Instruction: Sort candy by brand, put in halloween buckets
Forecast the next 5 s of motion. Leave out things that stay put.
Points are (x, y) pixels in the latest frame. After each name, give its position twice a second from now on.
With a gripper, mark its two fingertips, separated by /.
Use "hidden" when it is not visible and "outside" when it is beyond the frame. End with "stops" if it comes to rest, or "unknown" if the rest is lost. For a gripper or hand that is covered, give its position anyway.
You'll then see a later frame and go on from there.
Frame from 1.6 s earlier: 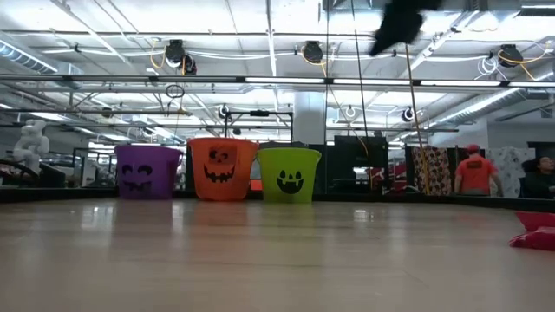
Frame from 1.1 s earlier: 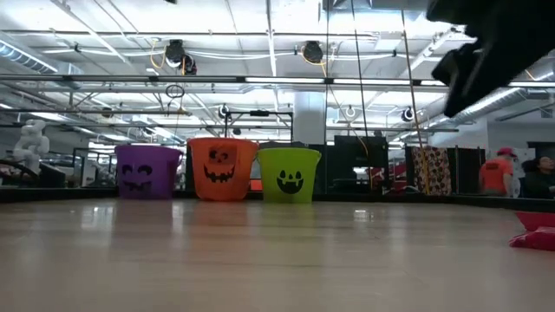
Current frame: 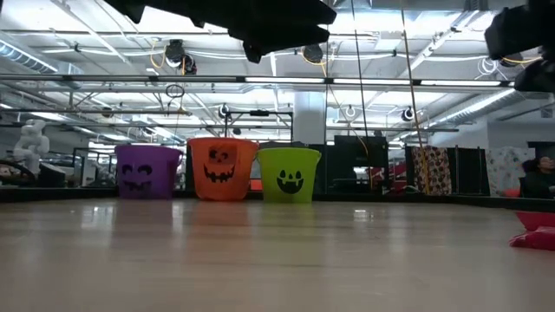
red candy bar: (539, 221) (451, 218) (362, 215) (279, 213) (233, 211) (234, 211) (235, 211) (229, 211) (237, 191) (238, 187) (257, 206)
robot's left gripper: (327, 35)/(332, 18) (318, 59)/(322, 46) (316, 56)/(319, 41) (314, 78)/(319, 64) (201, 177)/(196, 180) (215, 193)/(209, 203) (215, 205)/(209, 214) (213, 207)/(209, 216) (219, 146)/(219, 146) (216, 132)/(218, 139) (221, 176)/(225, 196)
robot's right gripper: outside outside outside (545, 184)/(545, 184) (399, 121)/(399, 121) (276, 176)/(277, 173) (257, 214)/(257, 203) (249, 214)/(249, 213) (260, 169)/(260, 169) stops

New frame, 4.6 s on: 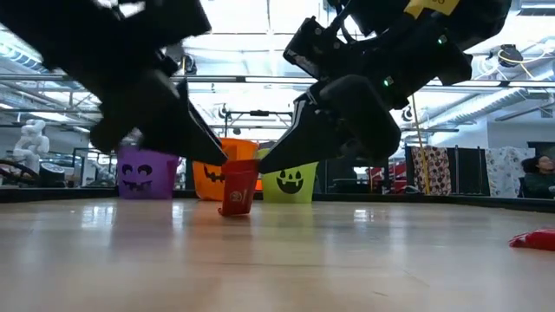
red candy bar: (238, 187) (262, 211) (262, 210) (261, 210) (261, 210) (262, 210) (261, 210) (262, 201) (268, 156) (274, 111) (286, 70)
robot's left gripper: (219, 143)/(222, 156) (221, 171)/(224, 191) (237, 191)/(236, 212) (241, 193)/(240, 206) (237, 203)/(236, 206) (236, 206)/(236, 207) (236, 207)/(235, 208) (236, 209)/(235, 210) (233, 208)/(233, 210) (211, 90)/(211, 91) (213, 58)/(214, 58)
robot's right gripper: (262, 166)/(262, 166) (265, 171)/(265, 171) (294, 178)/(294, 176) (287, 204)/(288, 203) (281, 199)/(281, 199) (285, 195)/(285, 195) (283, 194)/(284, 194) (281, 206)/(281, 206) (279, 200)/(279, 200) (280, 145)/(280, 145) (296, 40)/(296, 40)

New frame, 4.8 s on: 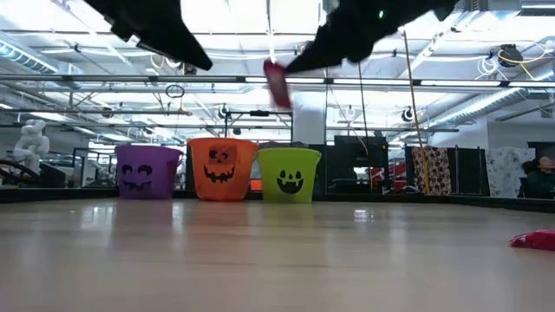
red candy bar: (277, 84) (299, 48) (307, 43) (300, 68) hidden hidden hidden hidden hidden hidden hidden
robot's left gripper: (210, 66)/(210, 66) (215, 39)/(216, 39) (215, 33)/(215, 32) (224, 21)/(225, 20) (226, 21)/(226, 21) (229, 18)/(230, 17) (230, 18)/(231, 17) (230, 18)/(230, 18) (230, 17)/(230, 17) (232, 26)/(233, 25) (233, 26)/(233, 26)
robot's right gripper: (286, 74)/(286, 74) (310, 6)/(310, 6) (315, 16)/(315, 16) (301, 85)/(301, 85) (292, 118)/(298, 119) (385, 45)/(380, 63) outside/(530, 106) outside outside outside outside

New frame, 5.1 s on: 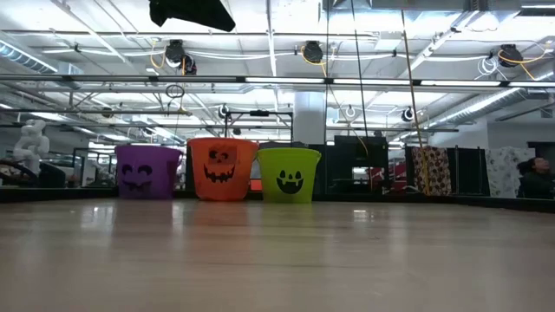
red candy bar: hidden hidden hidden hidden hidden (309, 63) (291, 101) hidden hidden hidden hidden
robot's left gripper: (233, 27)/(233, 26) (241, 15)/(241, 14) stops
robot's right gripper: outside outside outside outside outside (324, 12)/(324, 12) (294, 79)/(294, 79) (293, 143)/(294, 143) (359, 42)/(358, 51) outside outside

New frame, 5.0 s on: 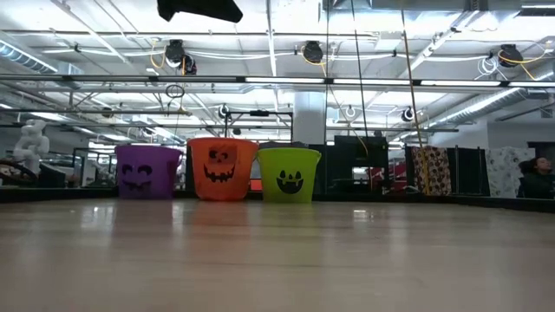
robot's left gripper: (240, 17)/(241, 16) (240, 17)/(241, 16) (240, 17)/(241, 16) (240, 17)/(241, 16) (240, 17)/(241, 16) (240, 17)/(241, 16) (238, 21)/(238, 21) (238, 22)/(238, 21) (238, 22)/(238, 22) (252, 11)/(253, 9) outside

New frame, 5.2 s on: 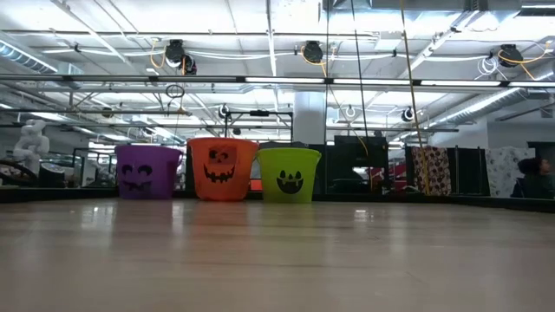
robot's right gripper: outside outside outside outside outside outside outside outside outside outside outside/(477, 24)

